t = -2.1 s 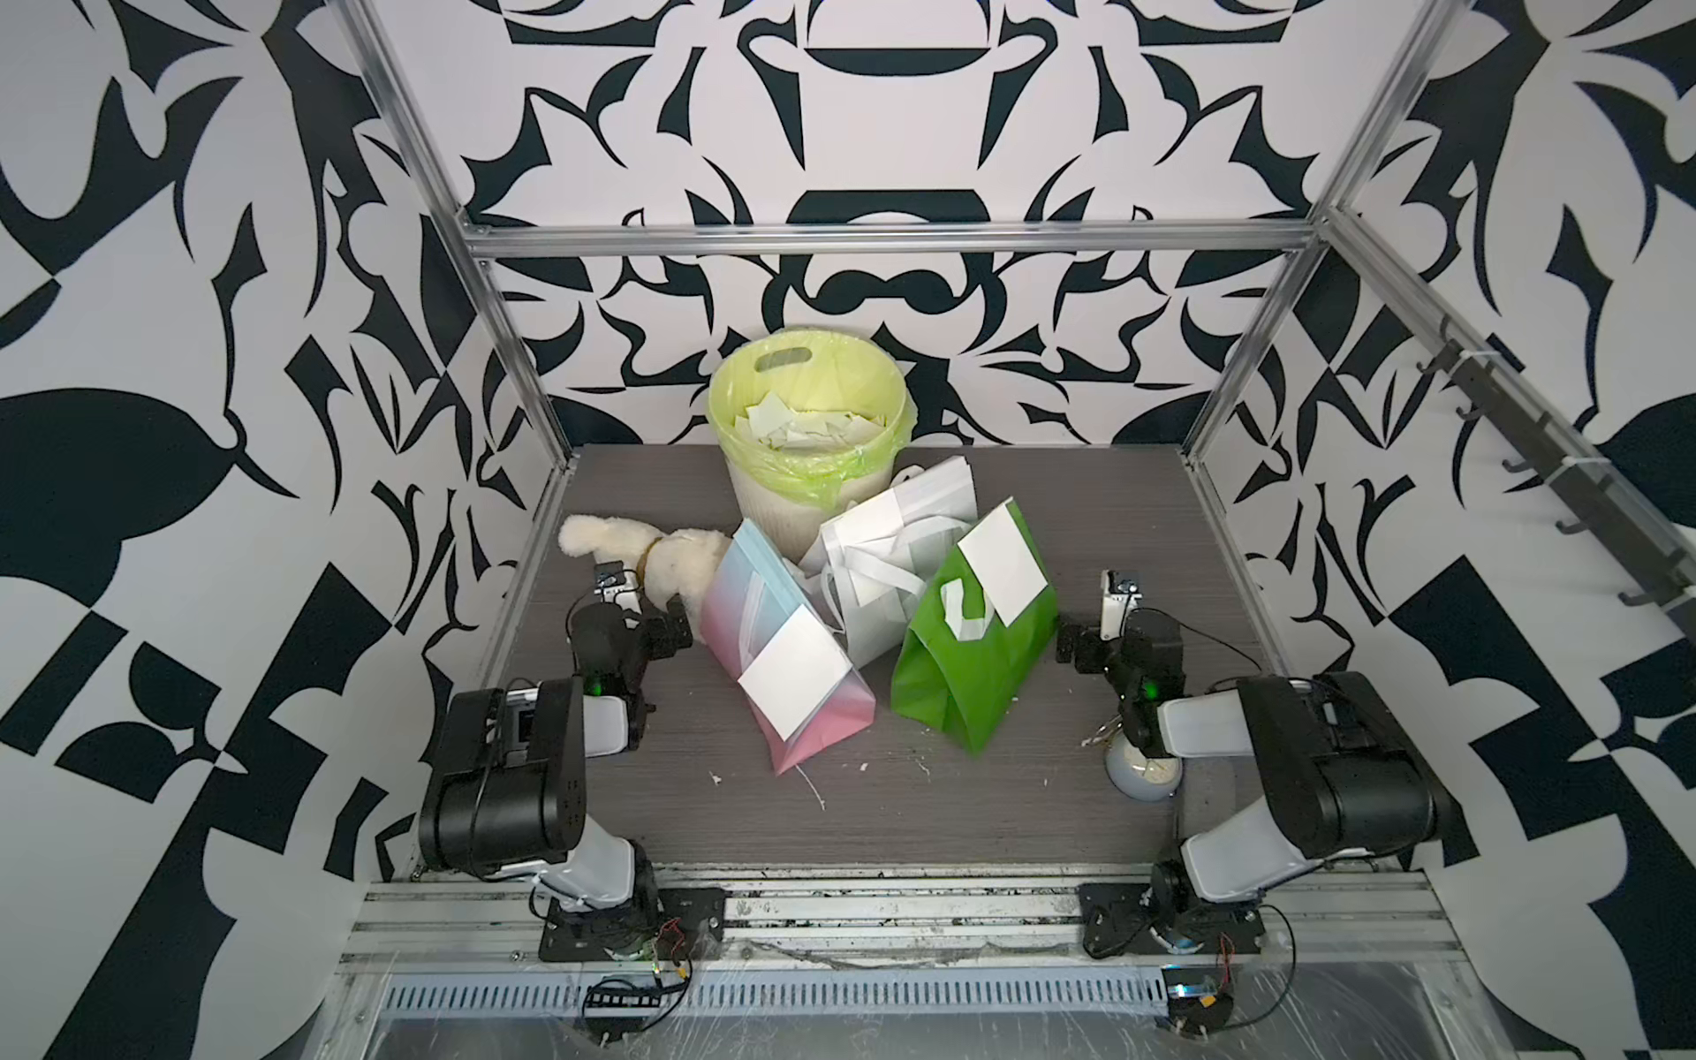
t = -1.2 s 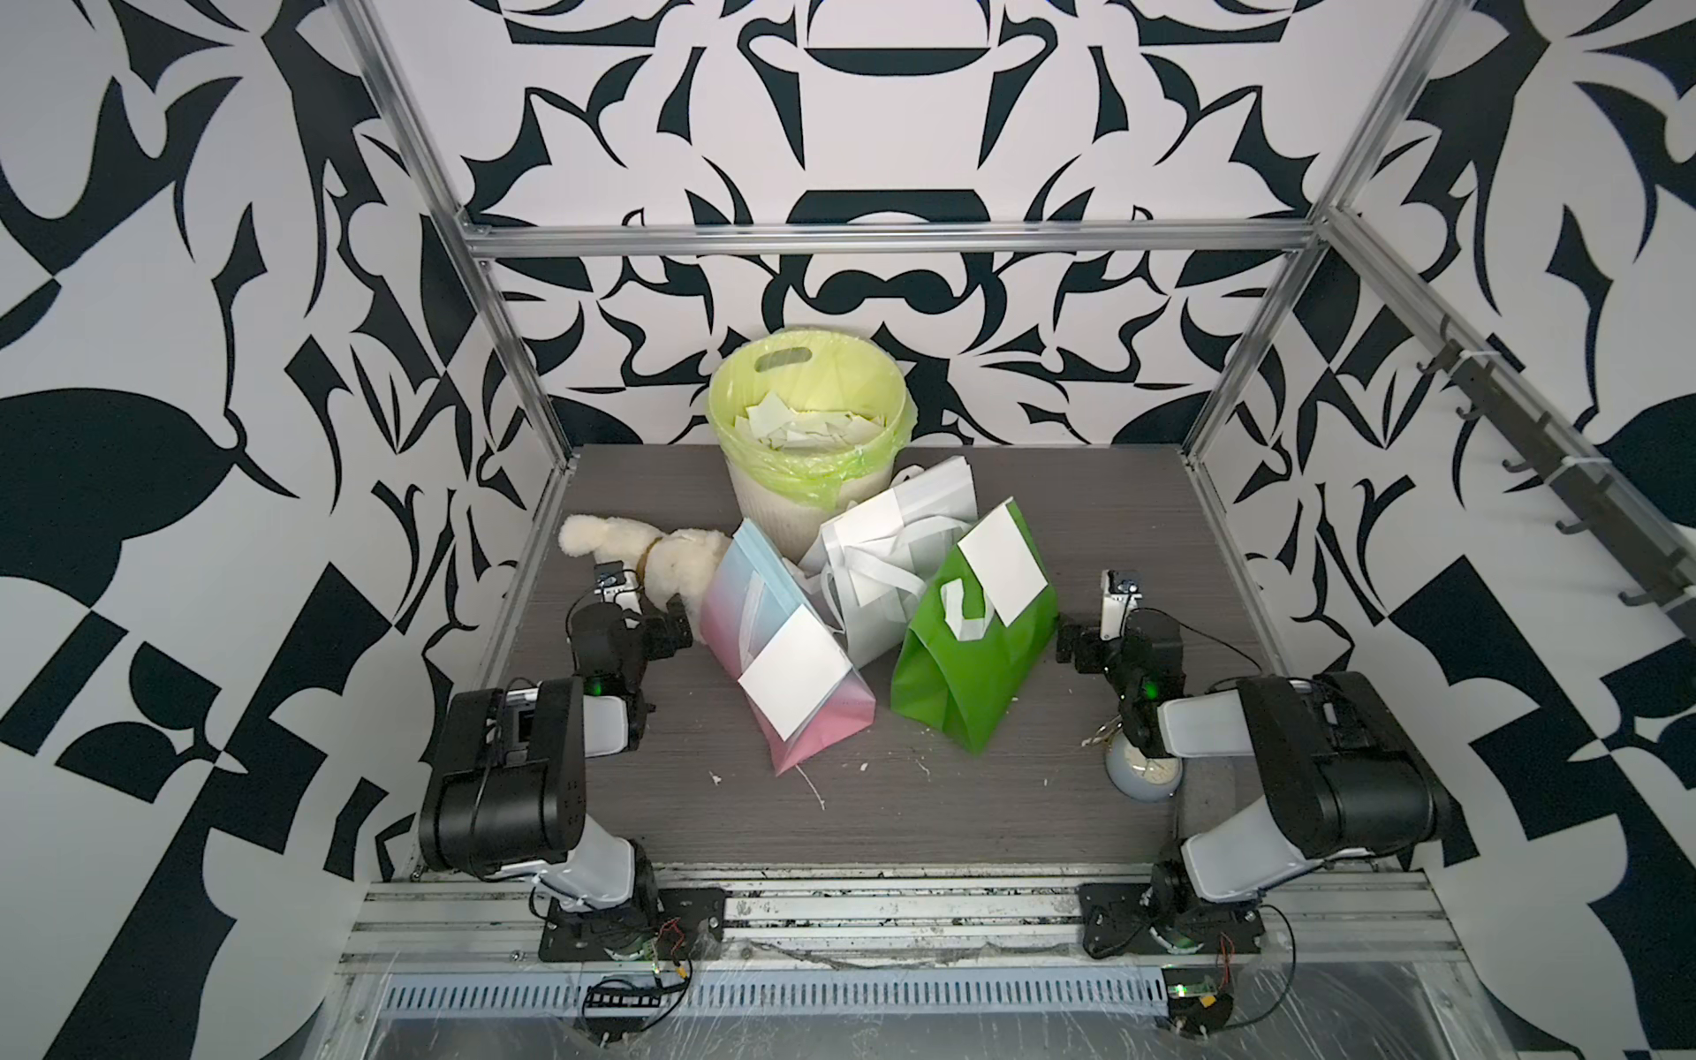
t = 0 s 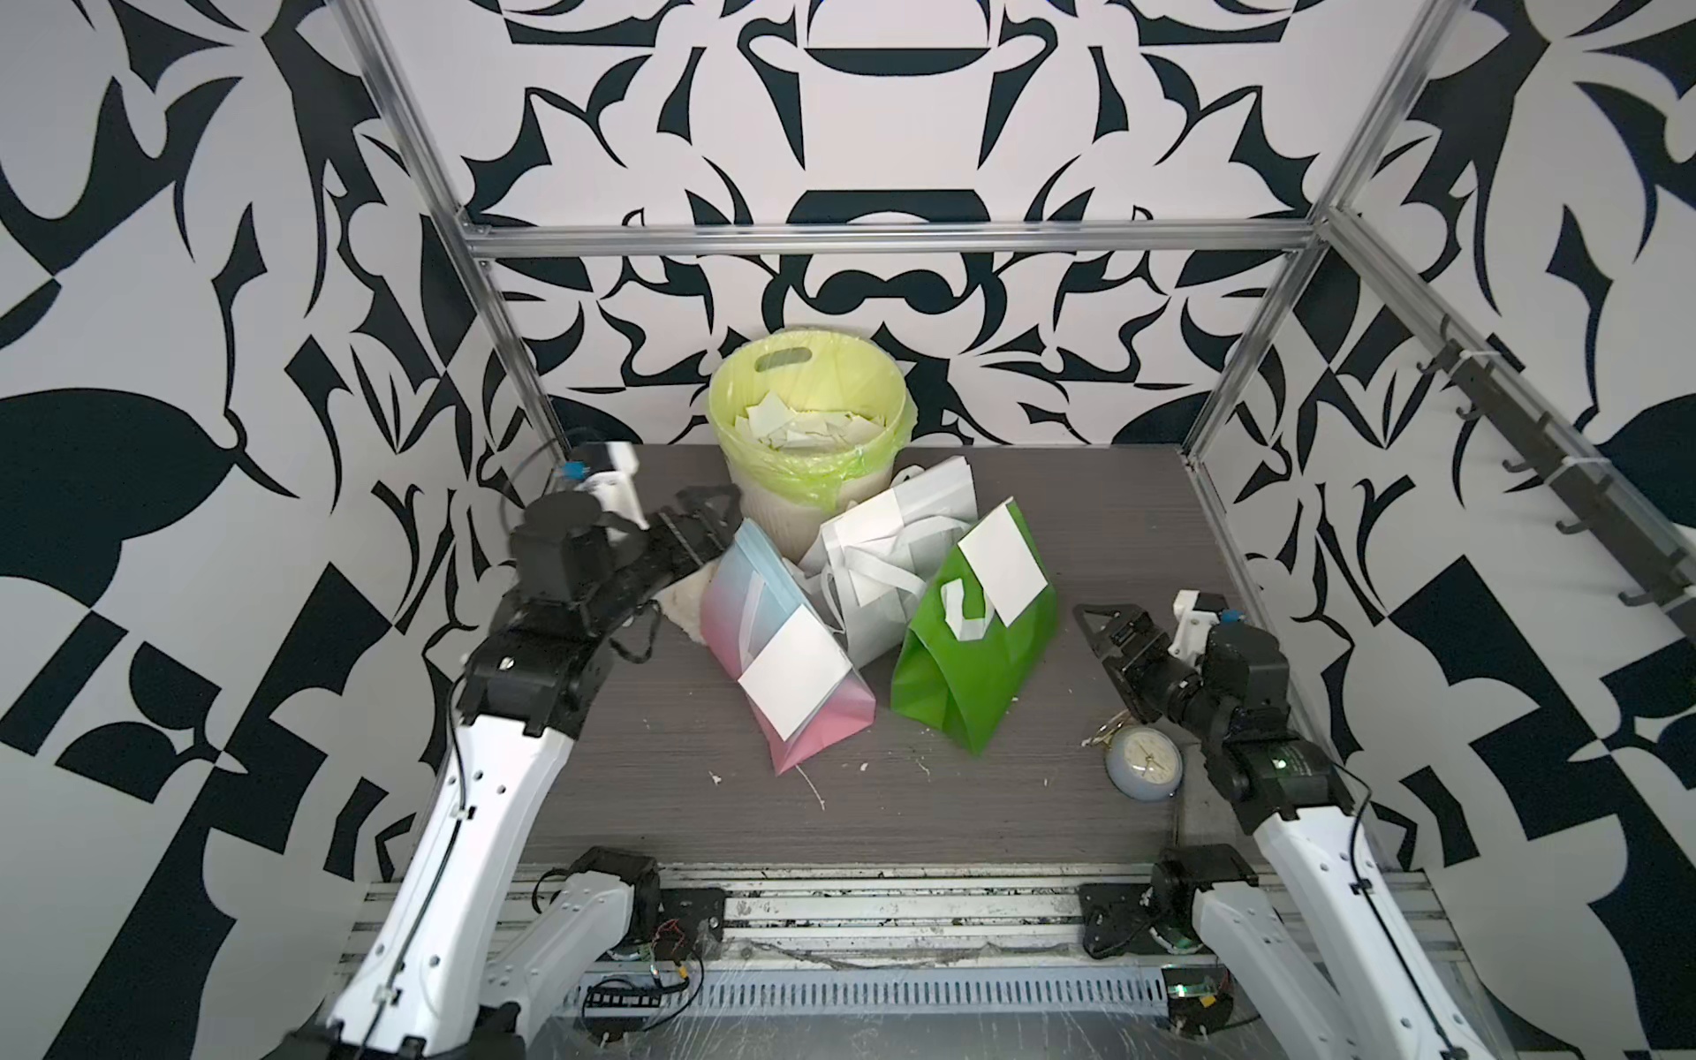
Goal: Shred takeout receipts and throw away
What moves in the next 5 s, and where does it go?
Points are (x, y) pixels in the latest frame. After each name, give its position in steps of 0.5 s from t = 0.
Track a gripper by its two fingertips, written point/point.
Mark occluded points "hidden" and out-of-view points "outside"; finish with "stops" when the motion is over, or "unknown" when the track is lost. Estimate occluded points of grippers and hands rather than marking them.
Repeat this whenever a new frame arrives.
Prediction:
white paper receipt: (1002, 562) (1002, 562) (1002, 562) (1001, 562) (1000, 561) (1006, 558) (1016, 549) (1023, 531) (1020, 500) (1021, 482) (1036, 458)
left gripper: (694, 493)/(737, 493) (970, 538)/(975, 564) (959, 540)/(963, 564) stops
right gripper: (1076, 607)/(1121, 615) (1065, 602)/(1065, 641) (1040, 588)/(1041, 629) (1022, 578)/(1028, 609) (1021, 567)/(1026, 576) (1023, 563)/(1026, 569) (1023, 554)/(1026, 559) (1026, 516)/(1028, 522) (1026, 479)/(1028, 484) (1027, 470)/(1029, 475) (1042, 462)/(1045, 467)

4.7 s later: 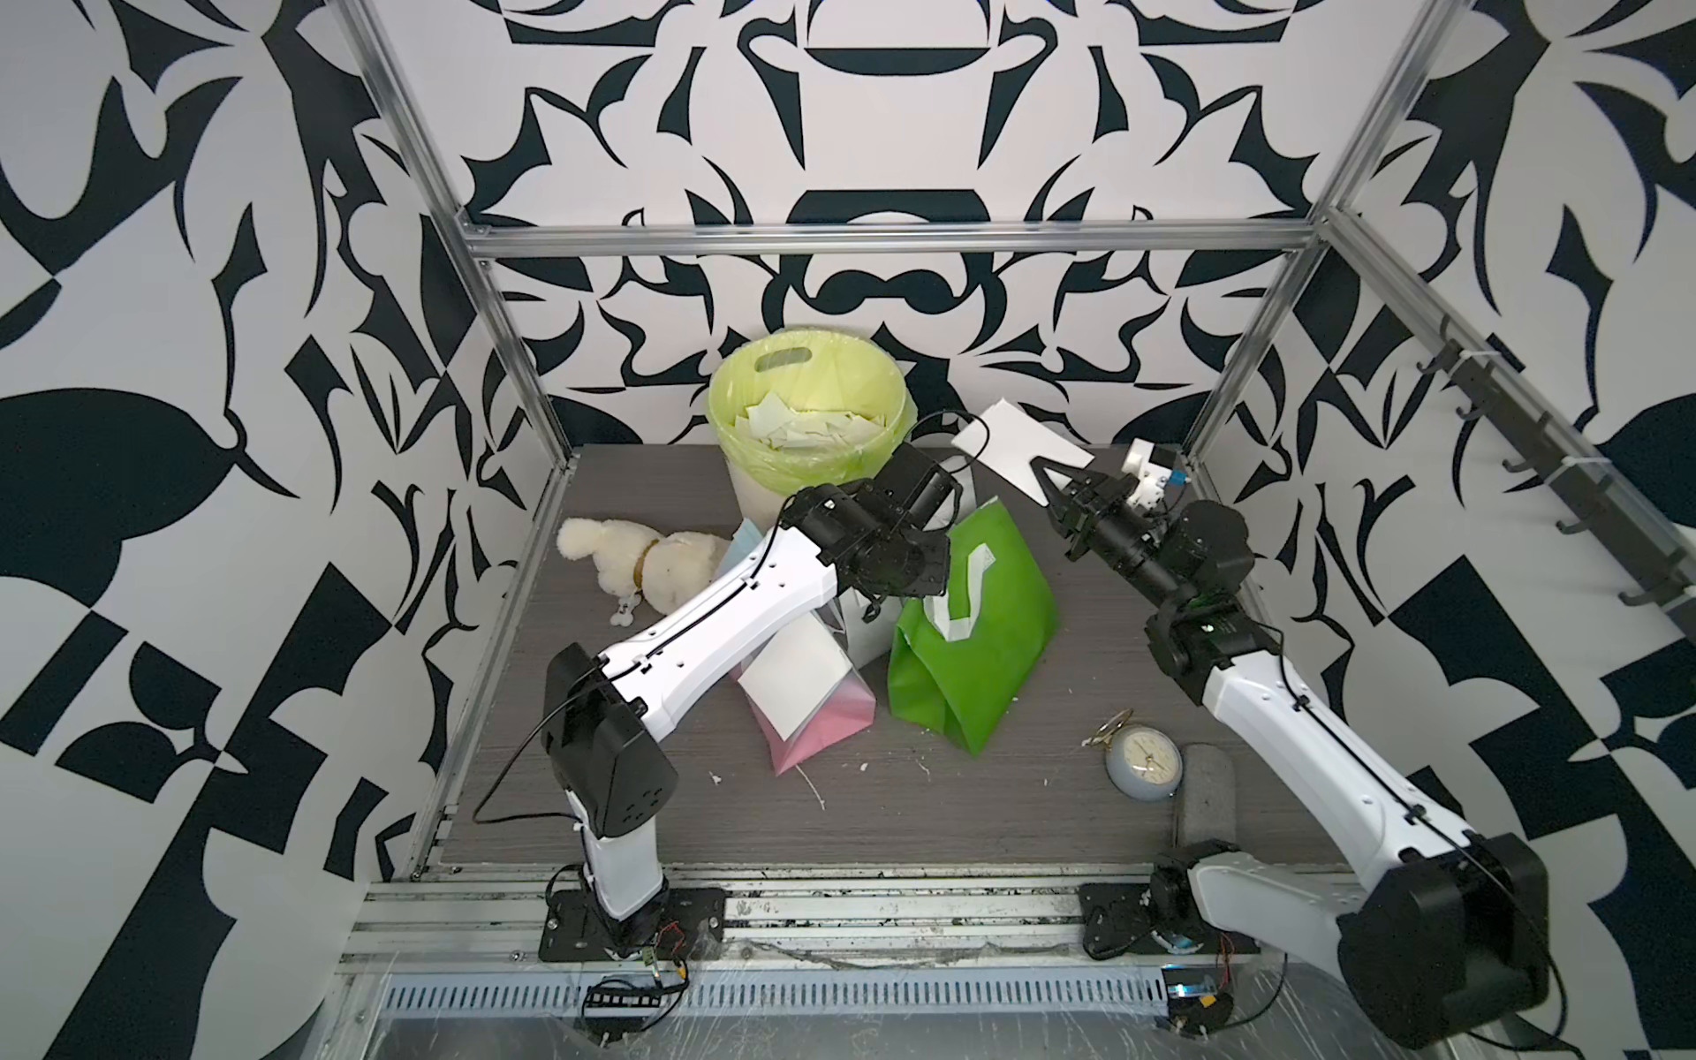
white paper receipt: (1023, 450) (1044, 464) (1108, 525) (1065, 550) (1023, 575) (1003, 583) (991, 586) (987, 599) (983, 608) (985, 619) (991, 632)
left gripper: (946, 554)/(949, 564) (951, 541)/(954, 575) (936, 583)/(972, 615) (945, 550)/(974, 597) (955, 518)/(975, 579) (973, 525)/(984, 563) (987, 540)/(991, 551) (992, 563)/(994, 568) (995, 586)/(998, 592) (999, 598)/(1002, 604) (1003, 603)/(1006, 608)
right gripper: (1031, 456)/(1034, 461) (1049, 466)/(1052, 472) (1110, 541)/(1113, 546) (1072, 566)/(1073, 571) (1033, 591)/(1034, 596) (1013, 598)/(1013, 603) (1003, 599)/(1003, 604) (1019, 581)/(1010, 609) (1015, 581)/(1004, 614) (1011, 590)/(1003, 621) (1012, 596)/(1004, 624)

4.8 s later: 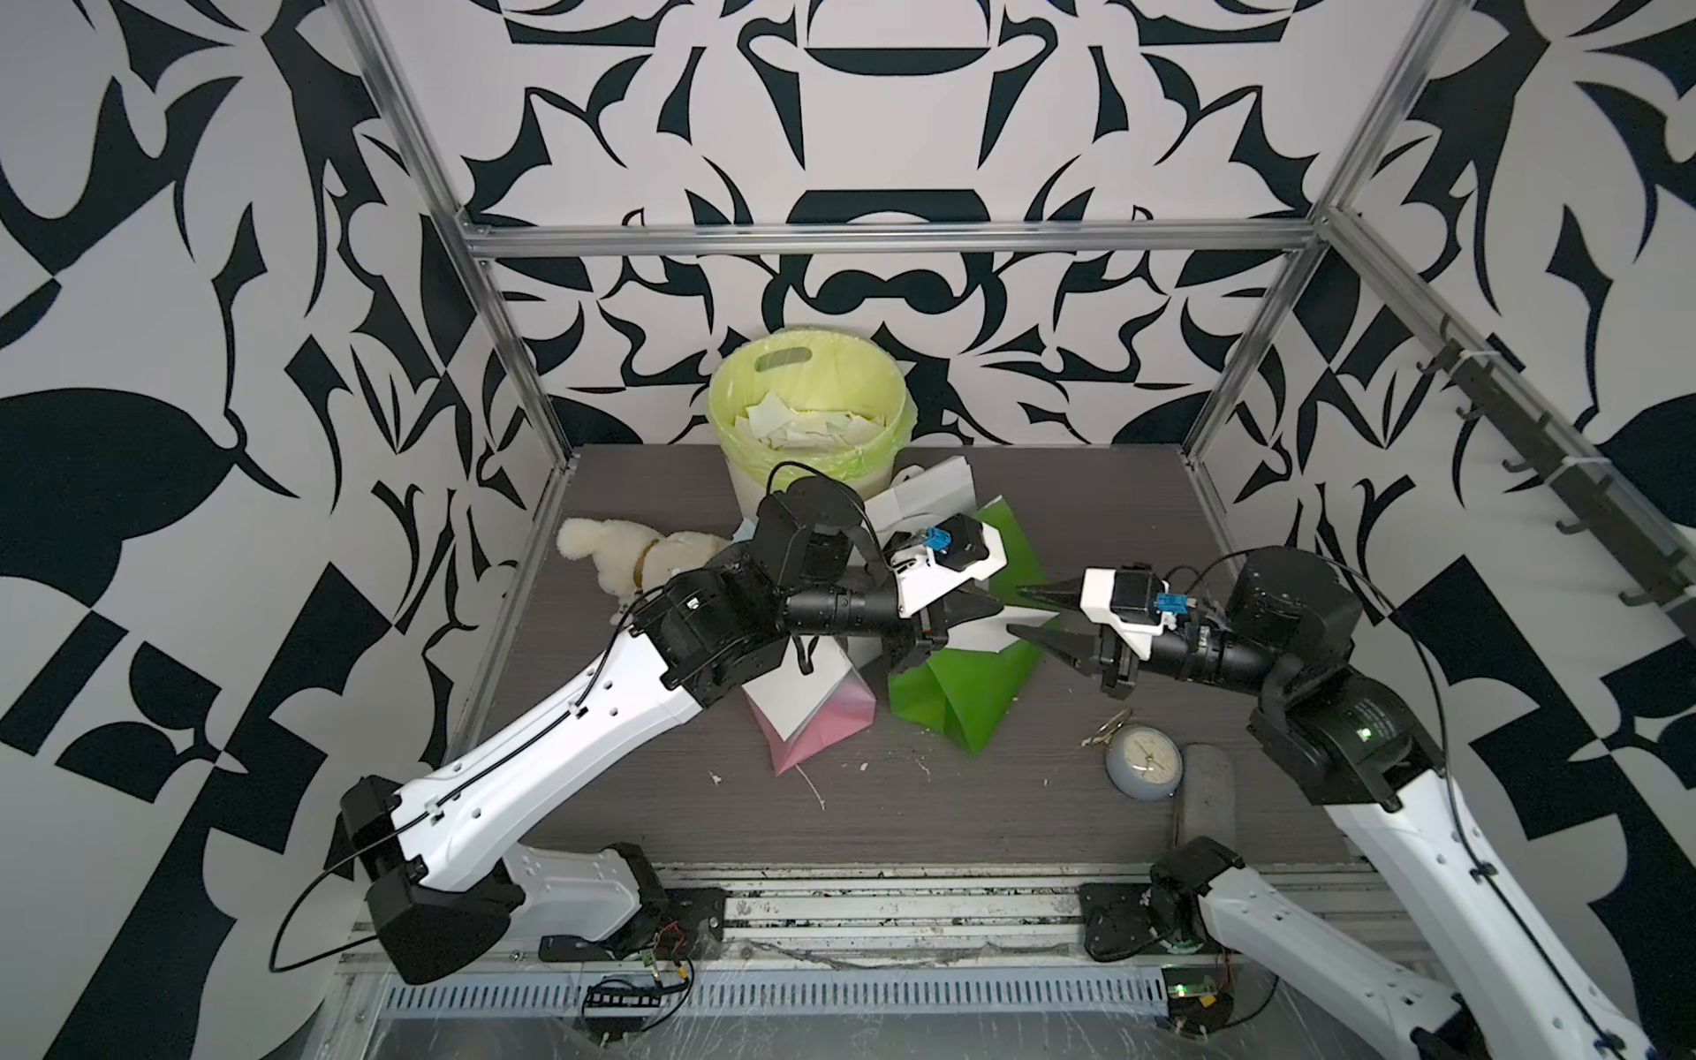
white paper receipt: (988, 628) (995, 638) (1004, 646) (1011, 645) (1006, 624) (996, 588) (922, 506) (955, 518) (978, 501) stops
left gripper: (1002, 602)/(1004, 607) (1005, 605)/(1008, 610) (1012, 604)/(1015, 609) (1021, 591)/(1024, 597) (1012, 563)/(1015, 568) (986, 519)/(988, 525) (914, 461)/(917, 466) (935, 465)/(938, 470) (954, 453)/(957, 458) stops
right gripper: (1015, 591)/(1004, 625) (1008, 604)/(1004, 622) (1011, 610)/(1011, 617) (1019, 610)/(1019, 615) (1019, 621)/(1019, 626) (1023, 636)/(1023, 641) (1023, 636)/(1023, 641) (1040, 504)/(1039, 509) (1031, 445)/(1028, 450) (1023, 444)/(1019, 450) (1015, 443)/(1010, 450)

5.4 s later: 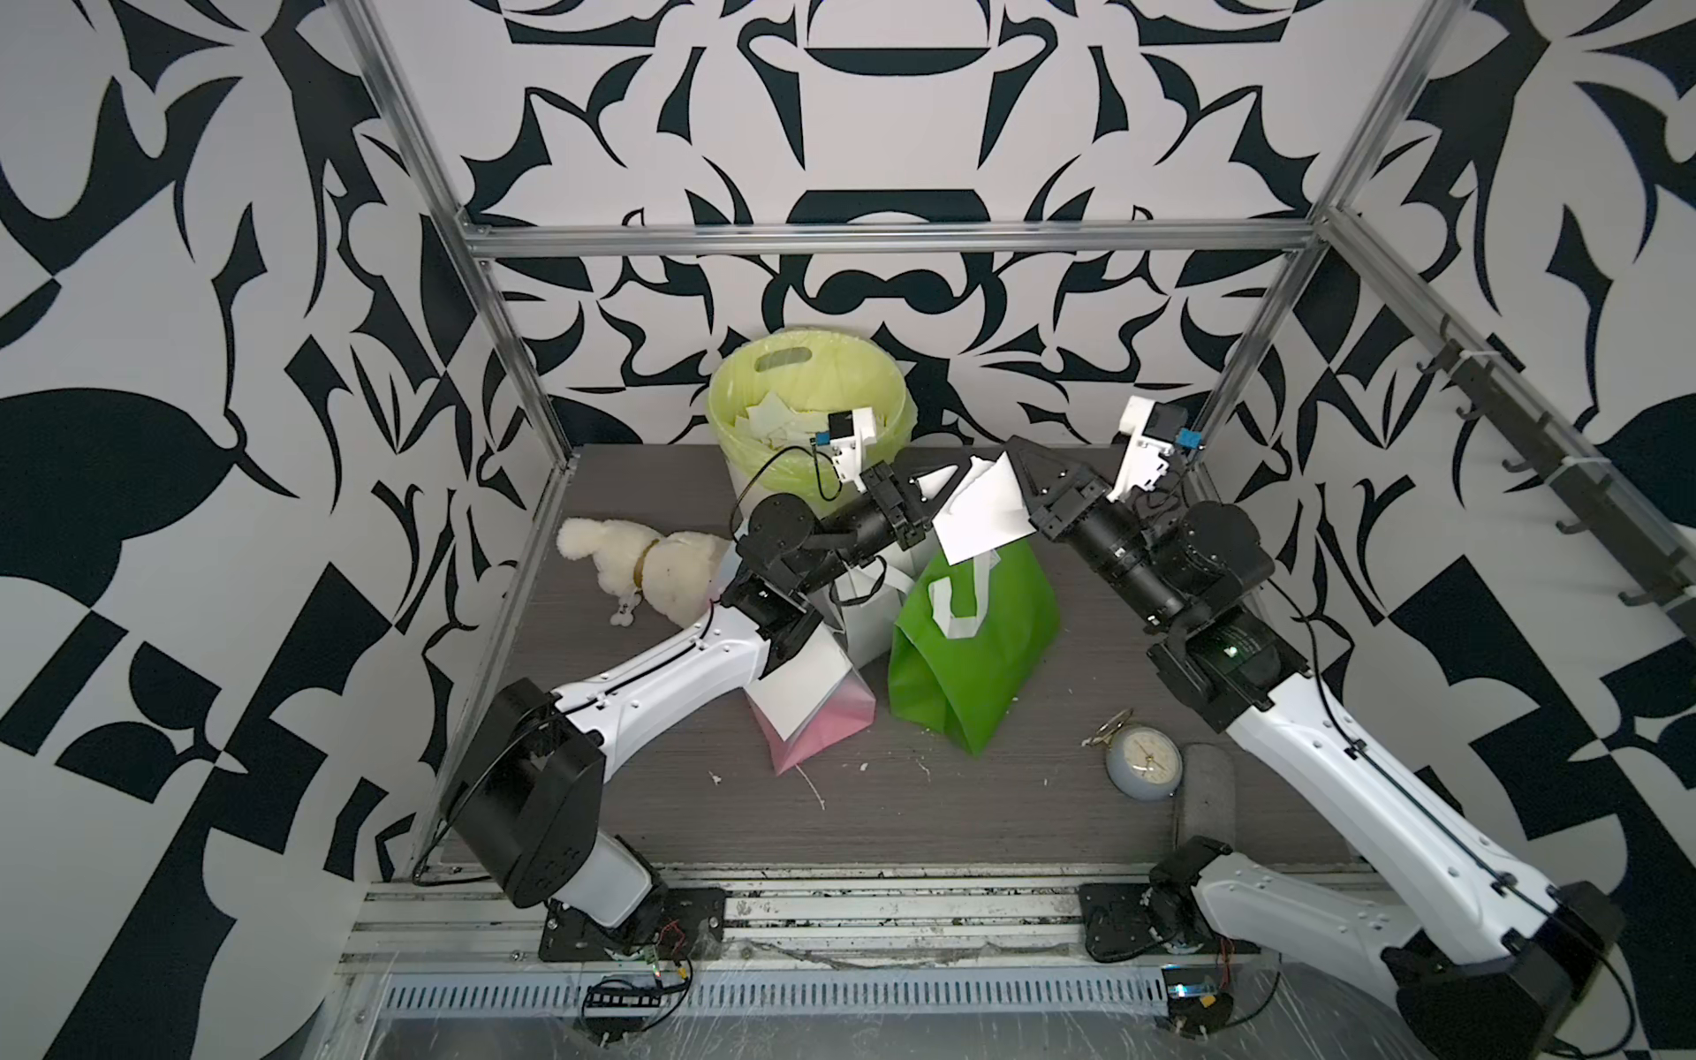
white paper receipt: (978, 506) (978, 509) (978, 509) (978, 509) (978, 509) (980, 510) (986, 516) (983, 550) (990, 599) (984, 589) (975, 580)
left gripper: (967, 458)/(970, 464) (970, 461)/(972, 466) (972, 461)/(975, 466) (975, 461)/(978, 466) (975, 464)/(978, 469) (978, 464)/(981, 470) (980, 468)/(982, 473) (994, 511)/(996, 516) (1012, 567)/(1015, 572) (1001, 561)/(1004, 566) (993, 550)/(995, 555)
right gripper: (1018, 440)/(1007, 453) (1015, 440)/(999, 450) (1012, 440)/(996, 453) (1007, 440)/(994, 450) (999, 440)/(991, 448) (995, 439)/(991, 445) (1012, 445)/(998, 458) (1042, 496)/(1009, 535) (1027, 539)/(993, 603) (1019, 565)/(986, 610) (1005, 571)/(981, 590)

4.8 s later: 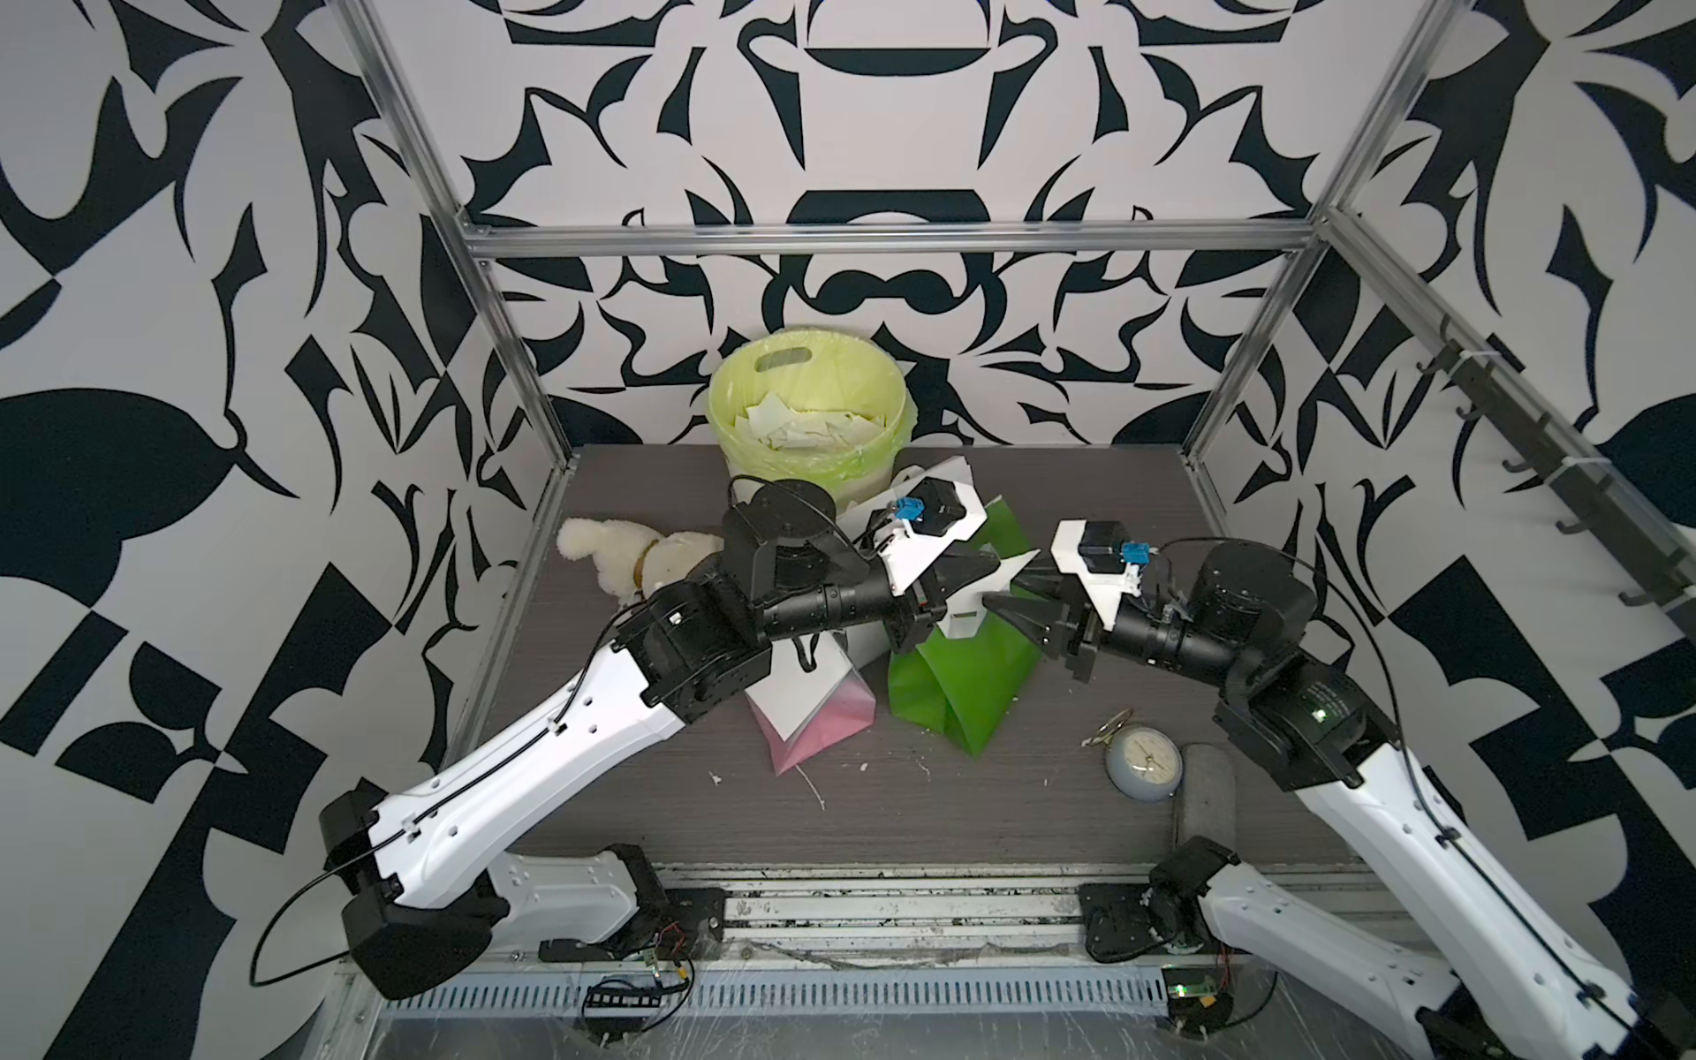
white paper receipt: (978, 586) (969, 572) (961, 559) (948, 546) (933, 522) (930, 497) (938, 499) (948, 502) (956, 503) (962, 497) (960, 483)
left gripper: (996, 559)/(999, 564) (987, 536)/(990, 542) (978, 514)/(980, 519) (964, 492)/(967, 497) (937, 470)/(940, 475) (917, 446)/(919, 452) (918, 450)/(920, 456) stops
right gripper: (1010, 578)/(983, 599) (997, 560)/(978, 576) (985, 542)/(974, 553) (973, 528)/(968, 536) (970, 549)/(947, 573) (978, 551)/(943, 603) (953, 538)/(918, 599) (926, 527)/(899, 572) (910, 518)/(892, 544) (913, 512)/(904, 523) (968, 455)/(965, 462)

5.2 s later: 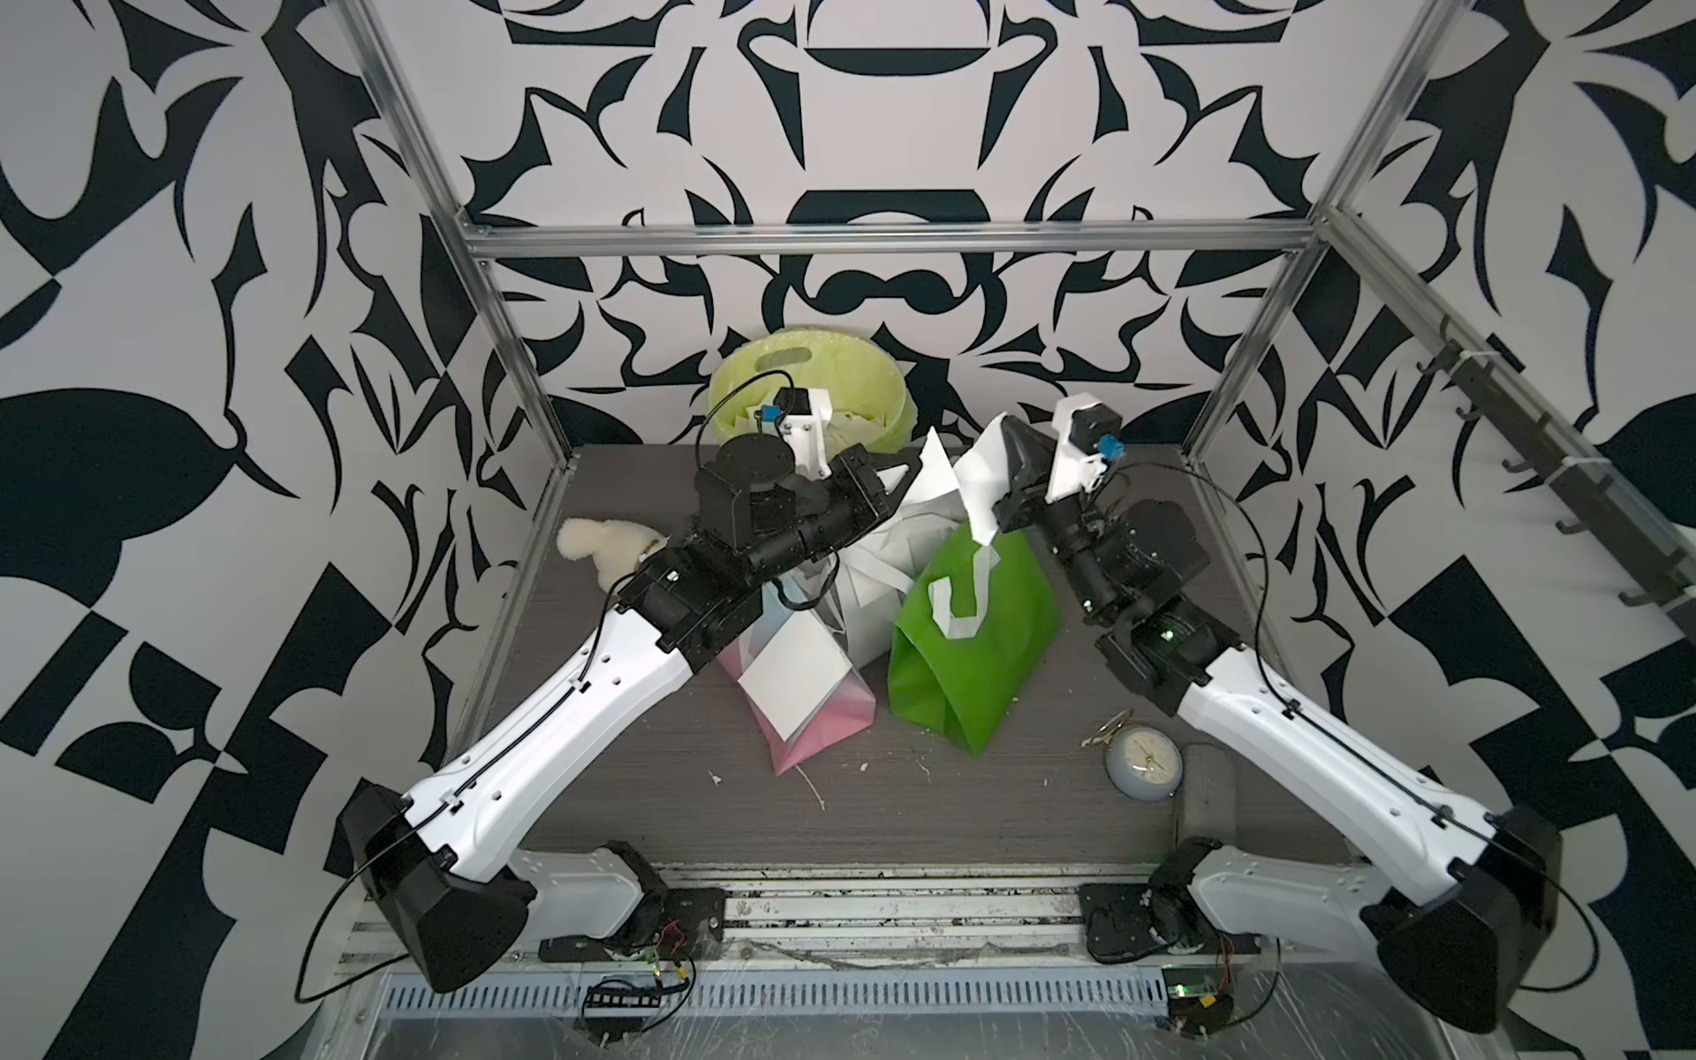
white paper receipt: (957, 477) (866, 397) (792, 358) (798, 395) (803, 427) (803, 427) (802, 422) (799, 401) (796, 380) stops
left gripper: (917, 458)/(920, 464) (853, 384)/(856, 390) (784, 350)/(790, 355) (781, 347)/(796, 367) (776, 339)/(800, 379) (804, 354)/(814, 396) (828, 364)/(833, 408) (822, 343)/(810, 395) (815, 322)/(786, 382) stops
right gripper: (1004, 419)/(1002, 427) (1020, 352)/(1018, 360) (861, 342)/(856, 350) (858, 349)/(840, 357) (864, 352)/(832, 360) (913, 360)/(883, 369) (923, 390)/(889, 400) (888, 376)/(859, 387) (852, 363)/(828, 374) (830, 367)/(809, 377) (823, 362)/(799, 368)

